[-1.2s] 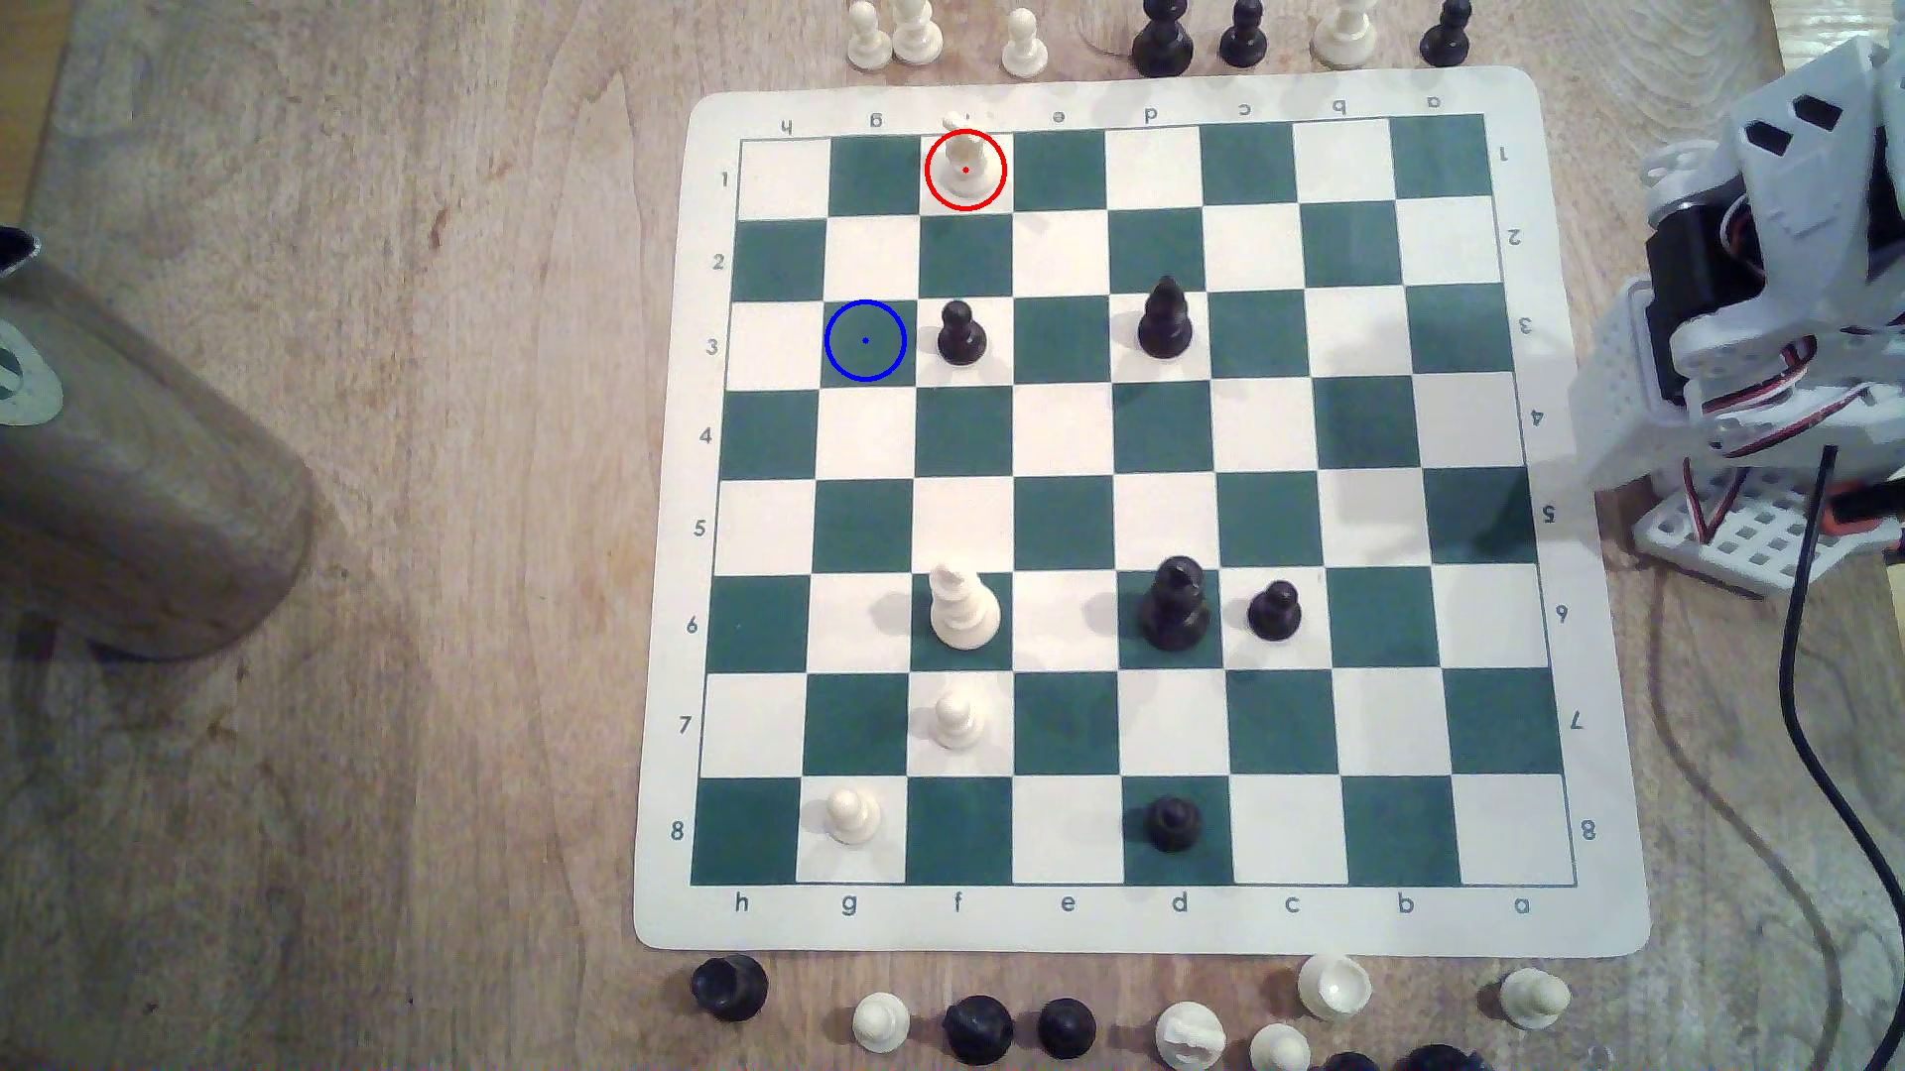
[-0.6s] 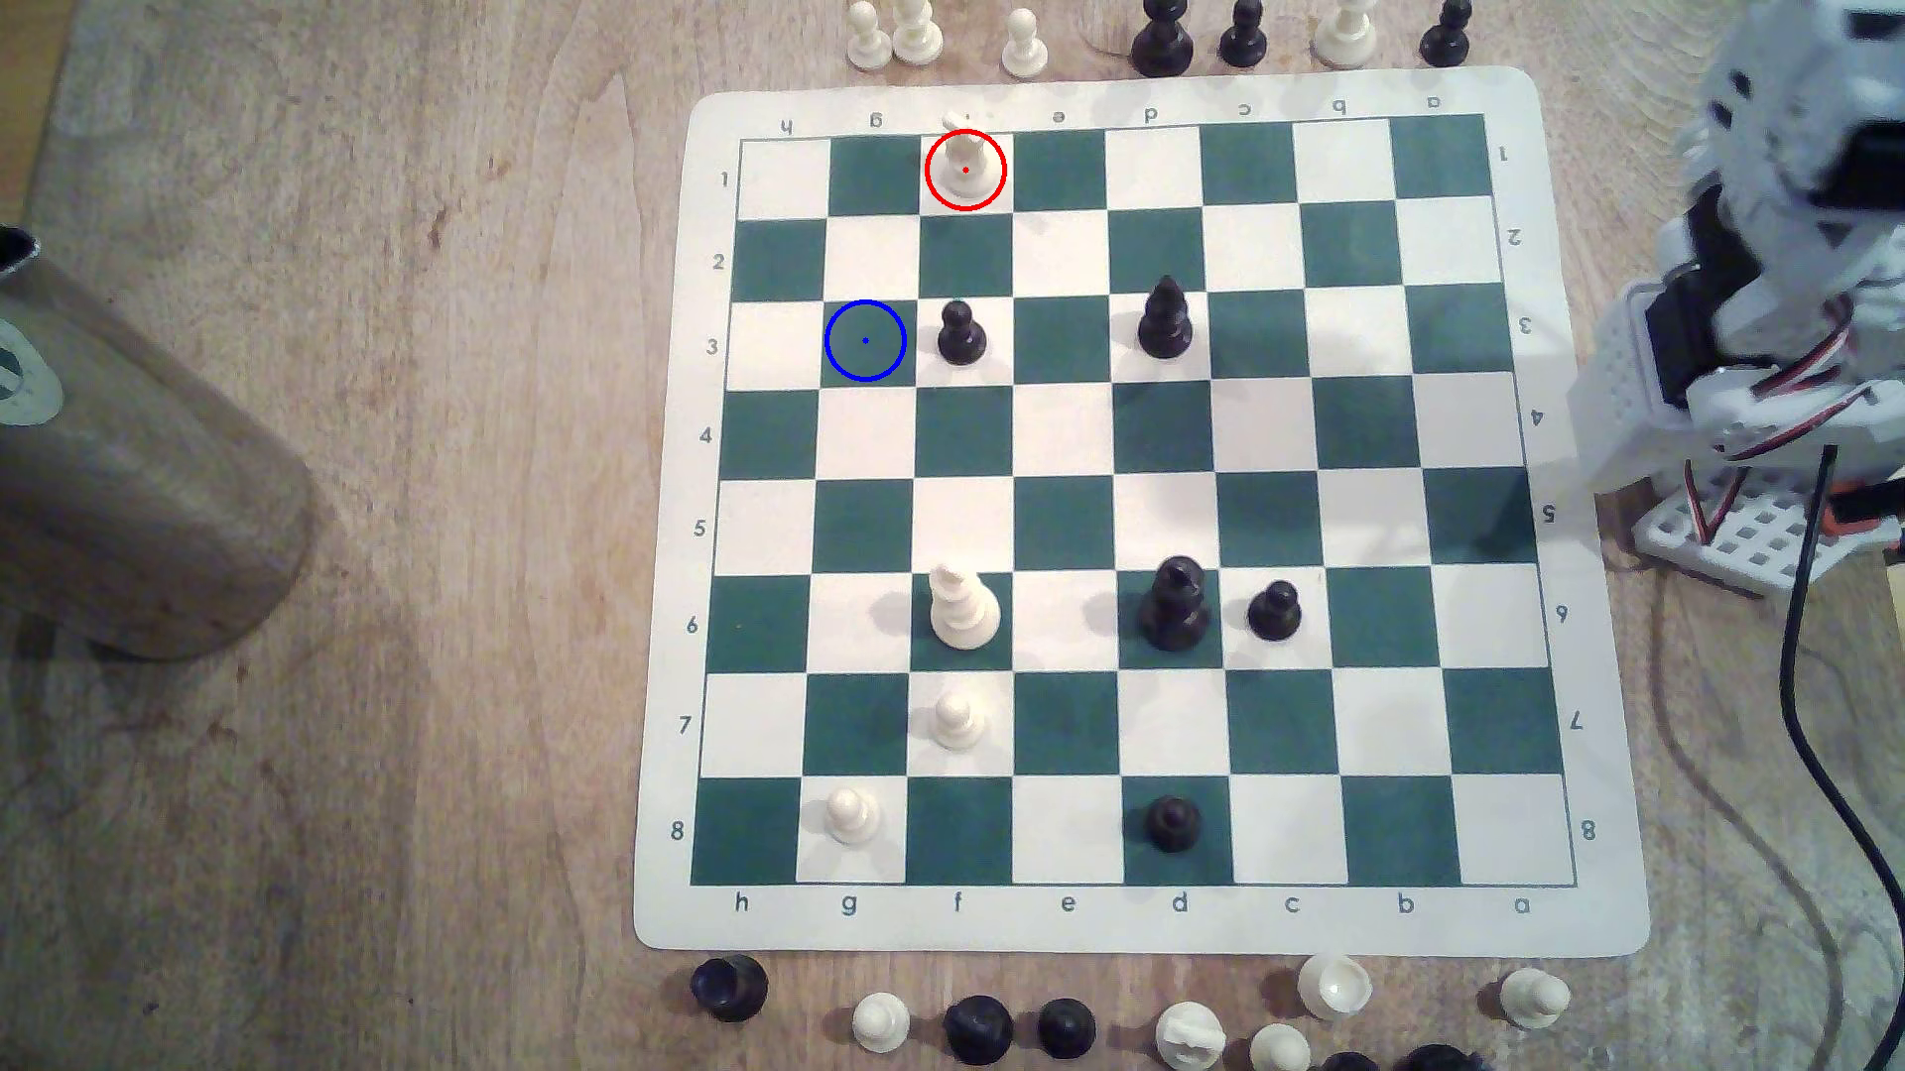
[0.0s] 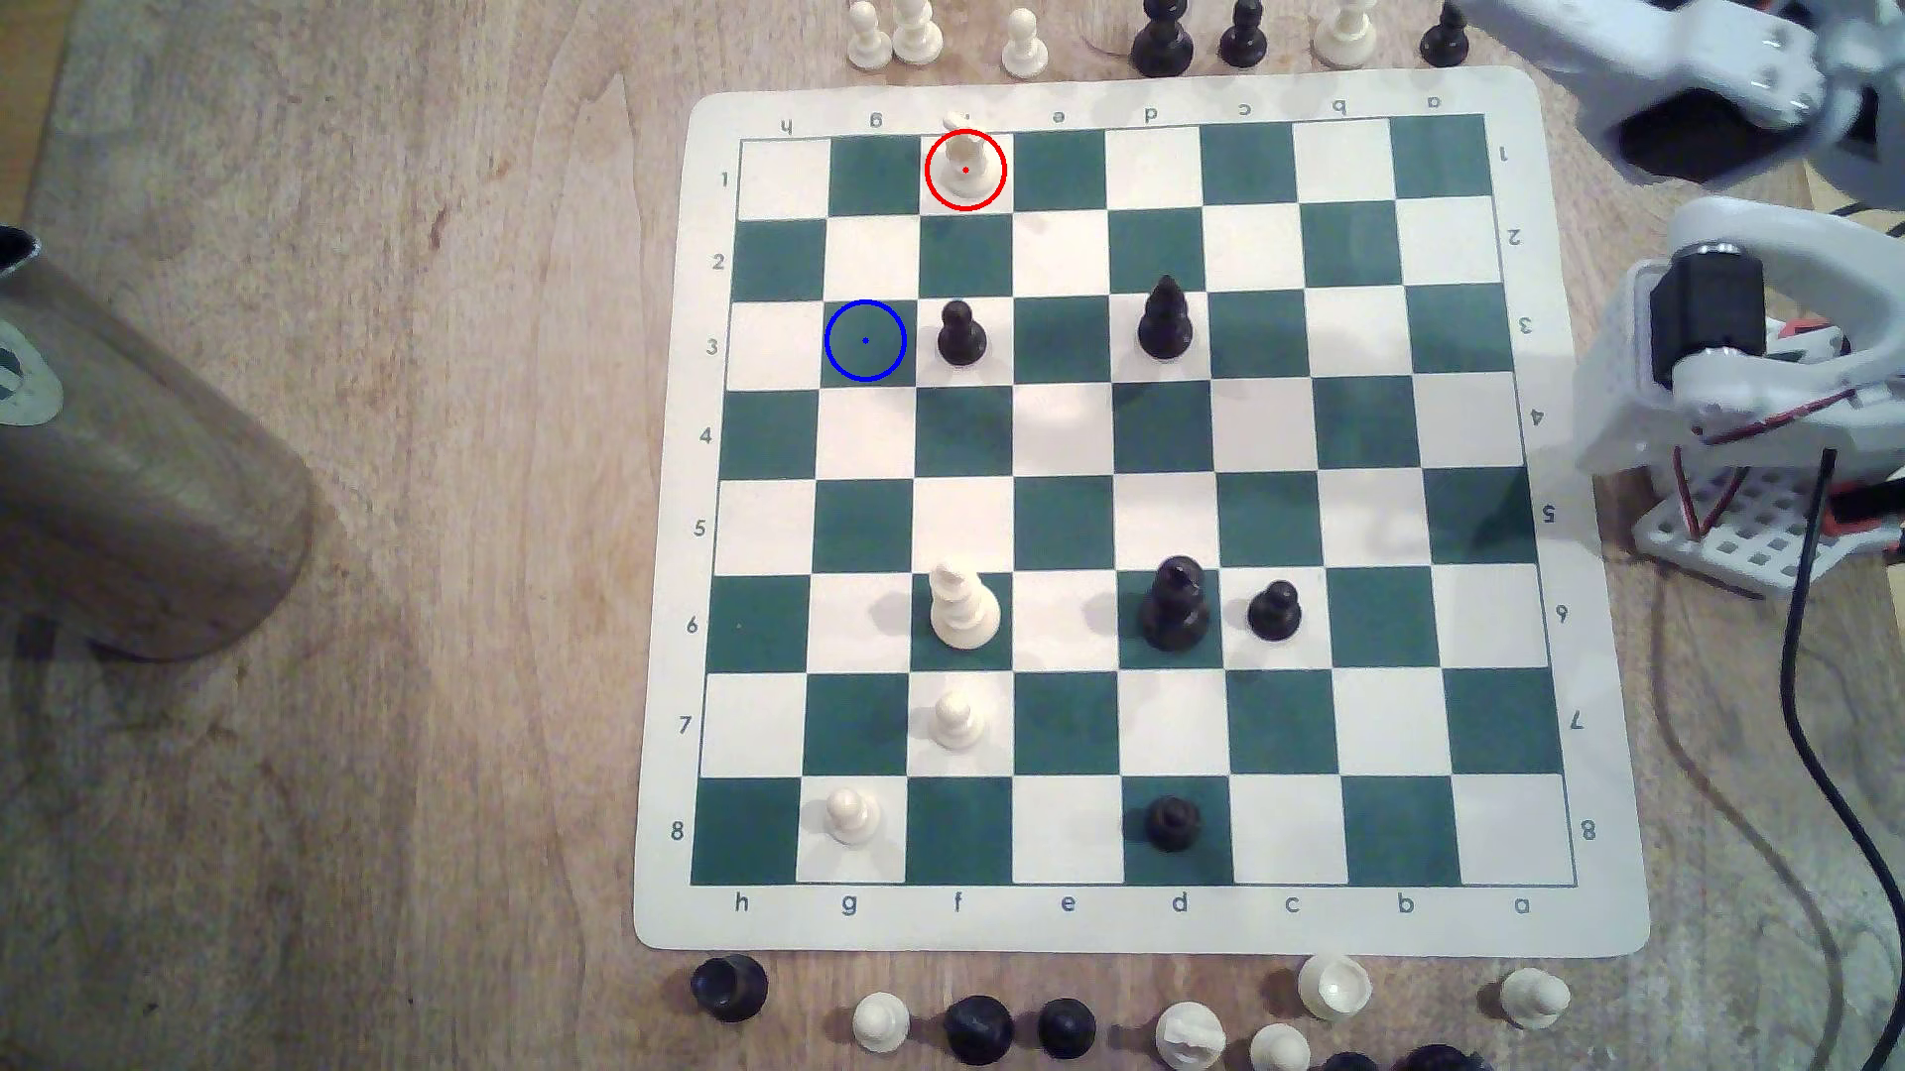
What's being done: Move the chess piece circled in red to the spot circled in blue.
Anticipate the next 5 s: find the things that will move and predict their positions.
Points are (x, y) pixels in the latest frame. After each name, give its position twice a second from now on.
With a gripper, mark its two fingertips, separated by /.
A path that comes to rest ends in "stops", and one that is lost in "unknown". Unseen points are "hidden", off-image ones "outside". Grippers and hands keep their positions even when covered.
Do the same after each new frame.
white chess piece: (964, 161) (964, 161) (964, 161) (964, 161) (964, 161) (964, 161) (964, 161) (960, 163) (947, 152) (934, 137) (913, 157)
gripper: outside (1271, 159)/(1276, 118) (1213, 233)/(1229, 172) (1107, 213)/(1127, 157) (1047, 191)/(1070, 139) (1001, 181)/(1023, 132) (955, 184)/(978, 137) (923, 171)/(946, 127) (911, 178)/(915, 171) (926, 134)/(929, 128) (863, 192)/(865, 185)

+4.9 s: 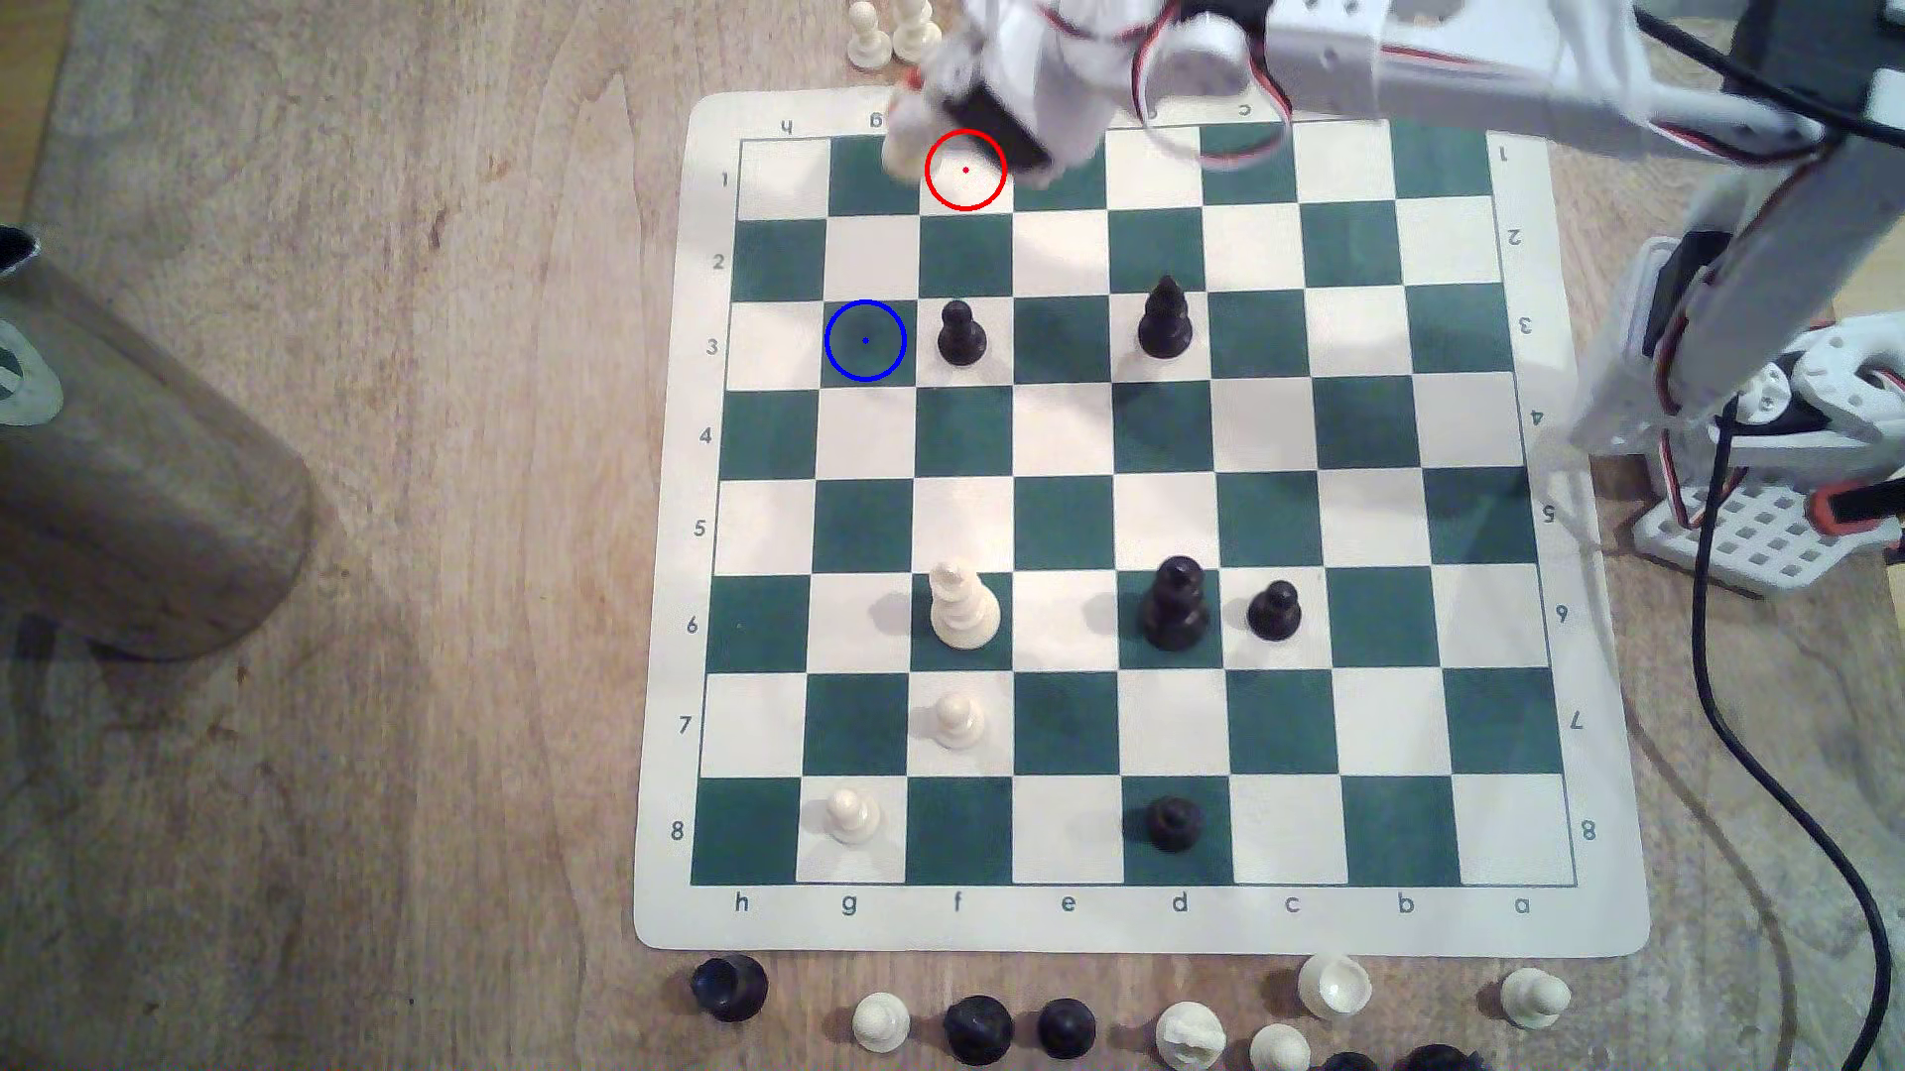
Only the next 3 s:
white chess piece: (923, 125) (872, 286) (866, 327) stops
gripper: (871, 156)/(874, 148) (833, 327)/(835, 319) (826, 366)/(827, 358) (830, 350)/(832, 344) (823, 352)/(825, 345) (831, 359)/(836, 335) (892, 344)/(912, 251)

